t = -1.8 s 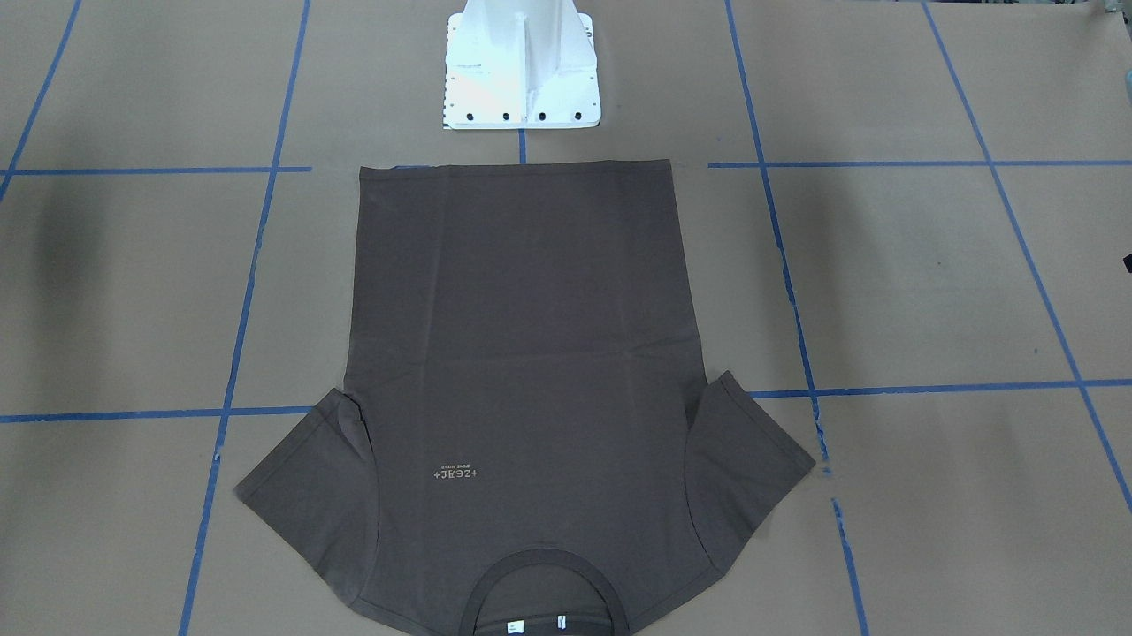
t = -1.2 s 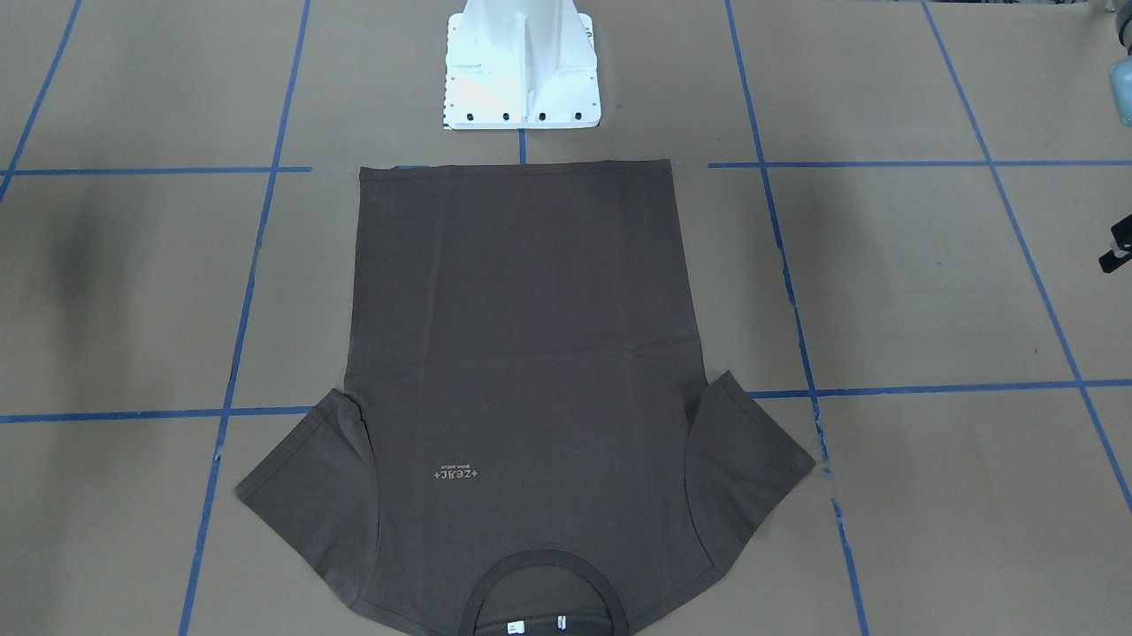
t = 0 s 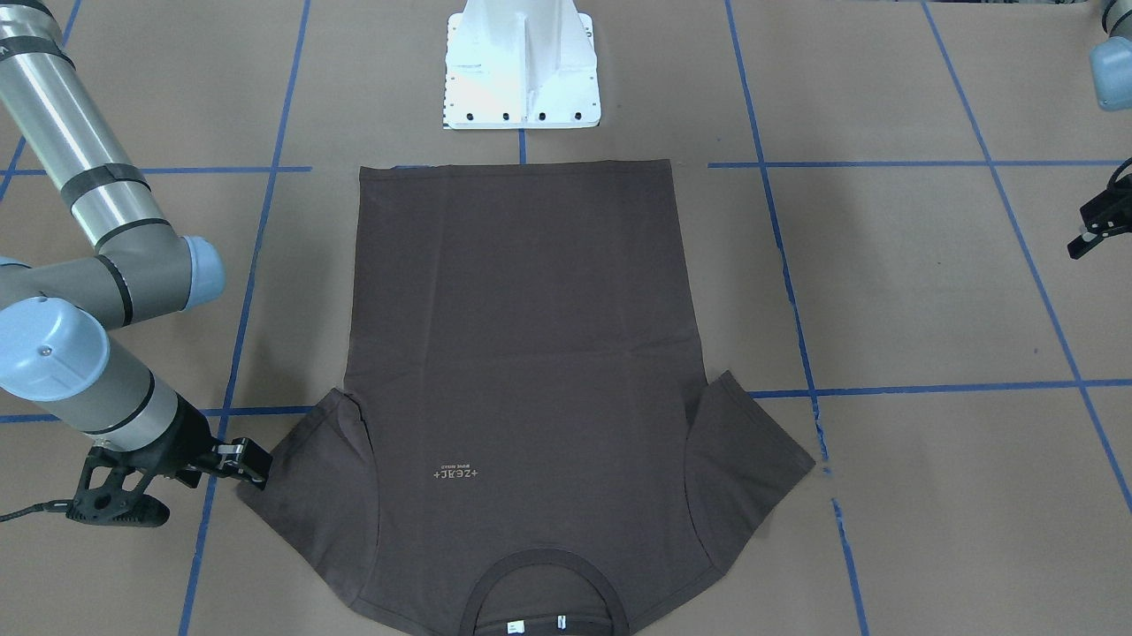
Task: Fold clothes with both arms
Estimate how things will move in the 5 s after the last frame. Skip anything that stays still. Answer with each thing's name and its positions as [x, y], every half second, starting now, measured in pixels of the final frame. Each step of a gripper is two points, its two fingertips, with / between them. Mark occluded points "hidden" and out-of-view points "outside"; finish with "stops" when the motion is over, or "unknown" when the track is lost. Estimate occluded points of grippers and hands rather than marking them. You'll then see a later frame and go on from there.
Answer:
robot's left gripper: outside/[1072, 256] outside/[1069, 256] outside/[1068, 256] outside/[1068, 256] outside/[1068, 256] outside/[1067, 254] [1045, 296]/[980, 273] [874, 358]/[812, 346] [830, 426]/[771, 427] [819, 450]/[777, 453] [817, 464]/[781, 466]
robot's right gripper: [261, 484]/[197, 482] [263, 496]/[215, 494] [258, 494]/[233, 493] [264, 497]/[263, 497] [316, 493]/[316, 493] [424, 489]/[423, 489] [479, 481]/[452, 477] [473, 409]/[411, 408] [415, 351]/[356, 351] [409, 343]/[350, 344] [408, 343]/[350, 344]

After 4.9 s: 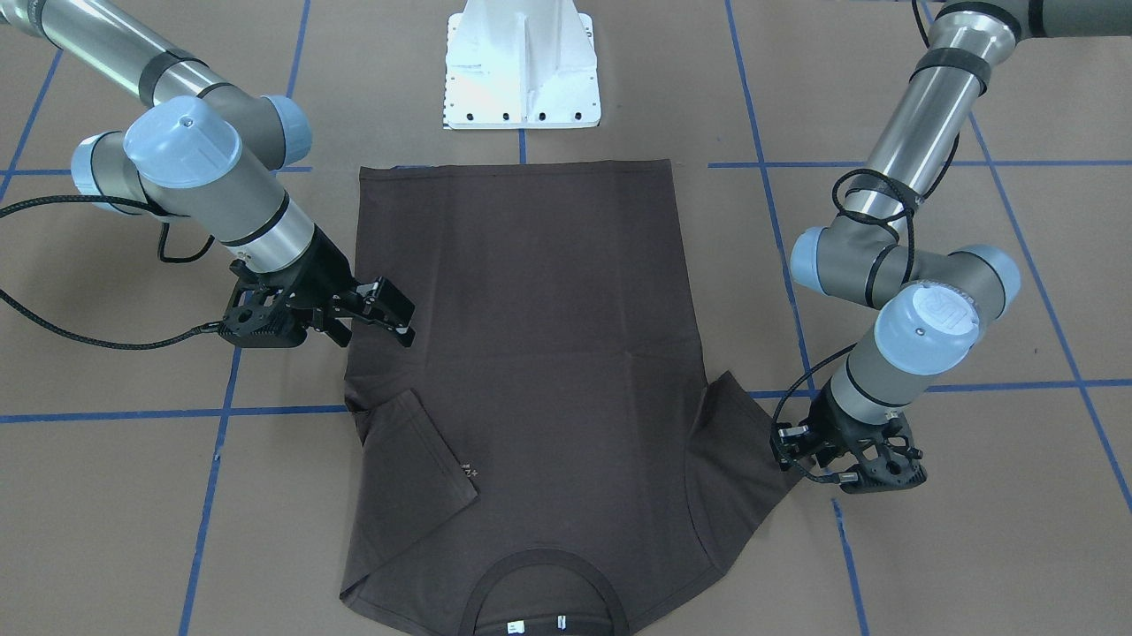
robot's left gripper: [817, 463]/[781, 466] [802, 467]/[796, 467] [762, 471]/[761, 471] [640, 440]/[638, 440] [618, 445]/[616, 446] [613, 428]/[591, 433] [635, 327]/[586, 326] [642, 314]/[594, 313] stops
robot's right gripper: [409, 343]/[351, 344] [405, 344]/[347, 345] [405, 343]/[346, 345] [404, 342]/[346, 344] [403, 344]/[345, 345] [412, 333]/[355, 332] [437, 232]/[386, 228] [389, 181]/[353, 168] [374, 174]/[353, 165] stops

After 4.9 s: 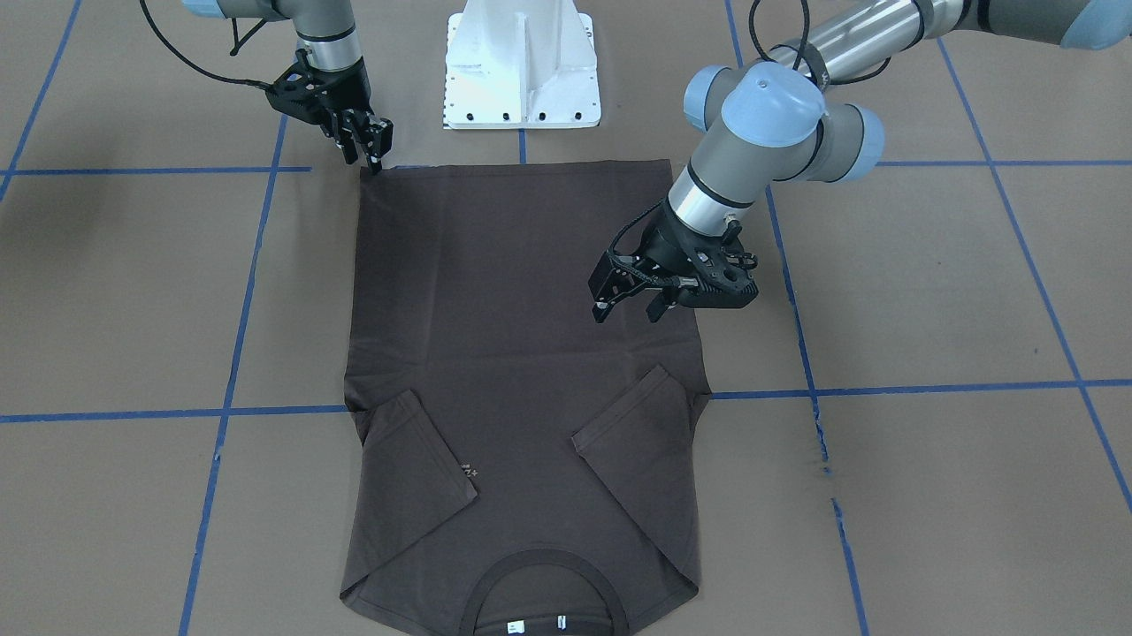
robot's left gripper: [647, 321]/[597, 320] [650, 322]/[601, 322] [652, 319]/[603, 319] [650, 227]/[610, 230] [675, 177]/[642, 188] [682, 163]/[652, 175] [676, 161]/[653, 171] [668, 162]/[660, 165] [670, 159]/[669, 160] [677, 154]/[655, 162] [676, 155]/[653, 164]
robot's right gripper: [377, 176]/[355, 167] [378, 182]/[363, 175] [369, 181]/[368, 181] [374, 174]/[373, 174] stops

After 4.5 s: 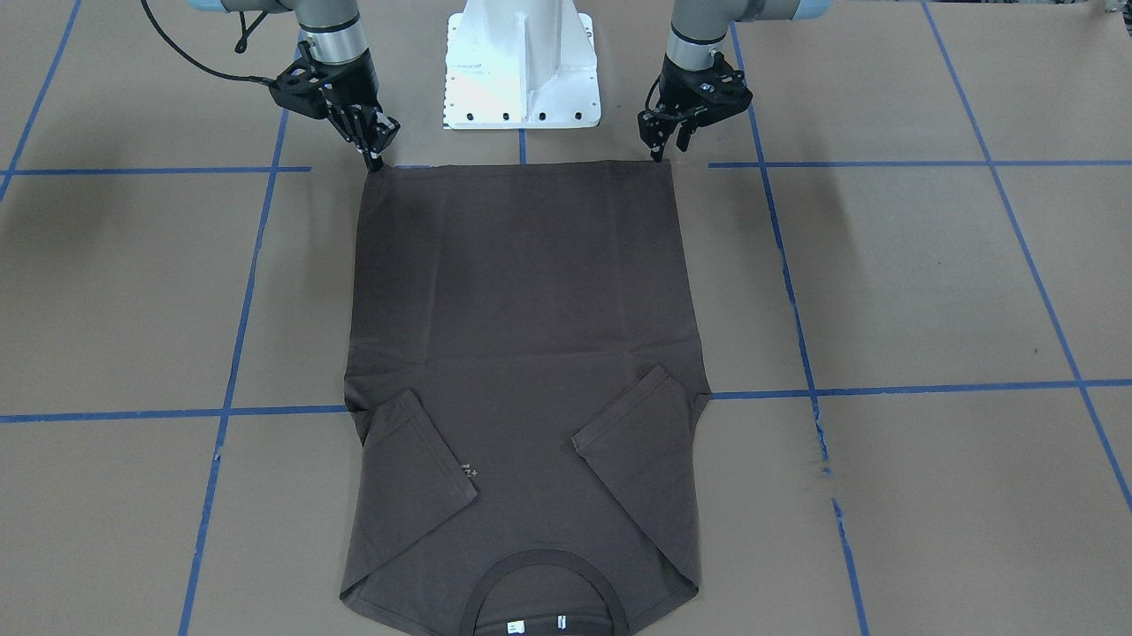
dark brown T-shirt: [524, 406] [524, 406] [524, 406] [524, 406] [524, 406] [524, 406] [524, 406] [524, 406] [524, 406] [525, 405] [522, 379]
robot's left gripper: [678, 154]/[655, 163] [675, 155]/[653, 164] [672, 157]/[652, 165] [659, 161]/[659, 161] [661, 163]/[661, 163] [662, 163]/[661, 164] [677, 159]/[649, 169] [678, 162]/[651, 171] [670, 167]/[659, 171] [666, 171]/[665, 171] [651, 146]/[650, 146]
robot's right gripper: [377, 173]/[376, 173] [376, 173]/[375, 173] [376, 174]/[375, 173] [375, 174]/[374, 173] [375, 174]/[374, 173] [375, 174]/[374, 173] [375, 174]/[374, 173] [375, 174]/[374, 173] [375, 174]/[374, 173] [374, 174]/[373, 174] [359, 154]/[358, 154]

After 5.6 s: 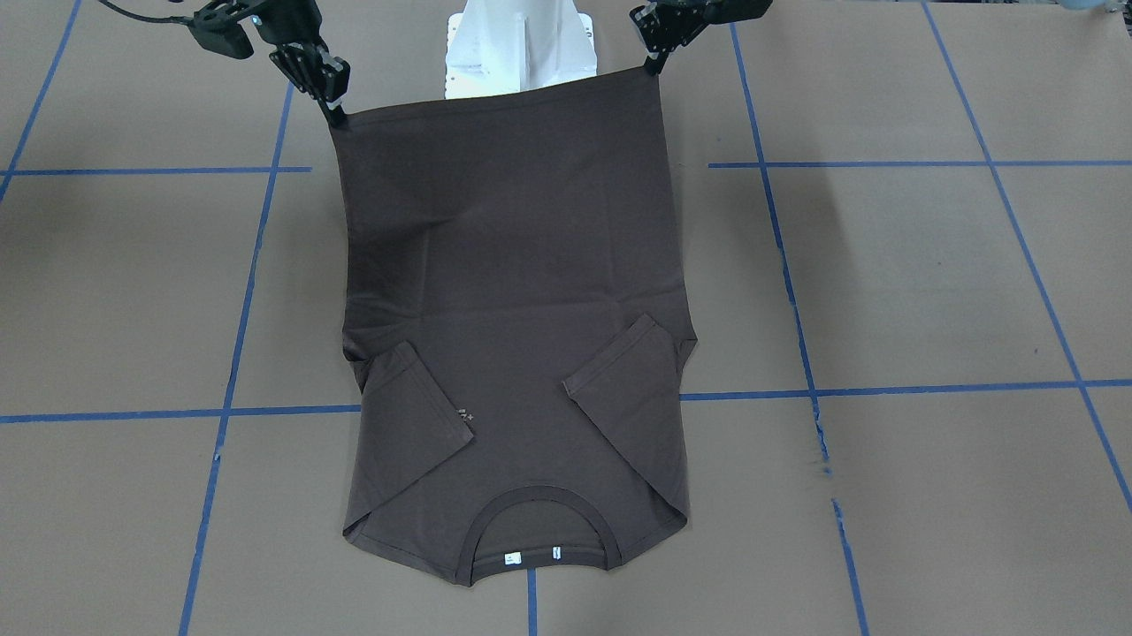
dark brown T-shirt: [515, 332] [520, 370] [525, 408] [529, 428] [531, 431] [532, 433] [532, 433] [532, 433] [532, 433] [527, 418] [521, 399]
robot's left gripper: [650, 76]/[649, 76] [656, 212]/[655, 213] [706, 358]/[705, 359] [745, 414]/[744, 414] [749, 441]/[748, 442] [754, 439]/[732, 449] [749, 441]/[728, 449] [757, 441]/[735, 449] [757, 441]/[736, 449] [754, 441]/[733, 448] [742, 438]/[723, 444]
robot's right gripper: [340, 128]/[339, 128] [364, 237]/[363, 237] [349, 382]/[348, 381] [352, 476]/[350, 475] [358, 492]/[356, 490] [374, 470]/[343, 448] [381, 364]/[348, 345] [385, 337]/[353, 317] [375, 340]/[345, 320] [362, 333]/[357, 330] [372, 283]/[371, 283]

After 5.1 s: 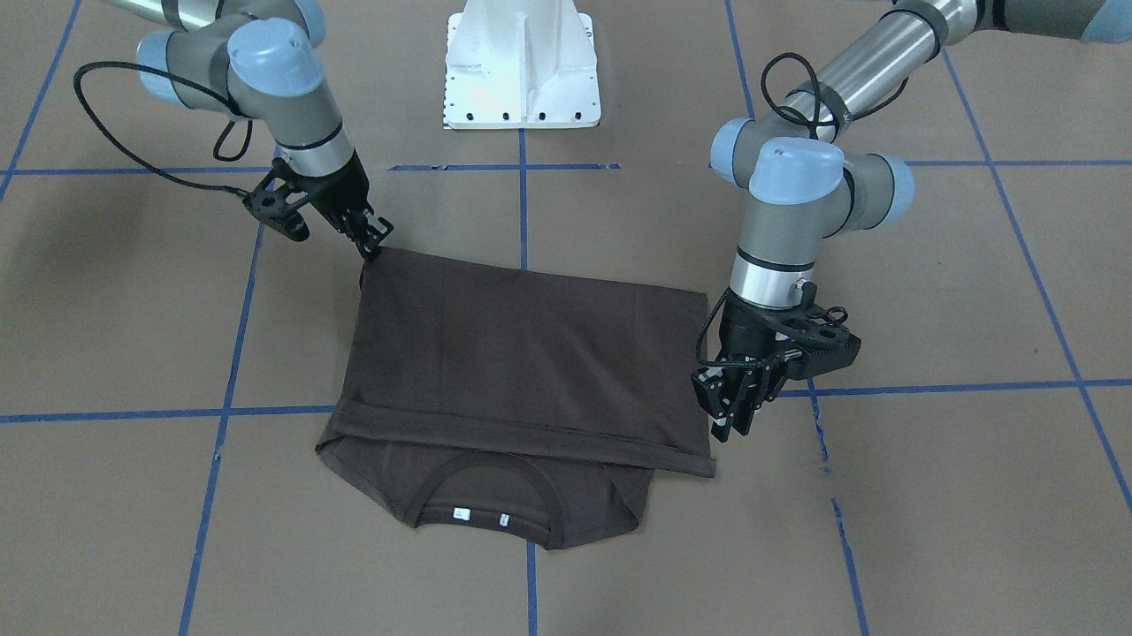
dark brown T-shirt: [520, 396] [491, 331] [463, 265] [449, 235] [449, 235] [449, 235] [449, 235] [450, 235] [464, 251] [486, 279] [499, 295]
robot's left gripper: [739, 435]/[719, 442] [696, 372]/[674, 376] [669, 303]/[645, 305] [662, 258]/[640, 262] [647, 230]/[626, 240] [645, 224]/[625, 237] [645, 229]/[625, 242] [641, 230]/[626, 239] [632, 232]/[631, 233] [655, 279]/[654, 280] [663, 422]/[661, 422]
robot's right gripper: [372, 264]/[372, 264] [377, 148]/[376, 148] [384, 86]/[383, 85] [387, 86]/[362, 73] [372, 153]/[335, 128] [375, 193]/[337, 167] [376, 197]/[337, 171] stops

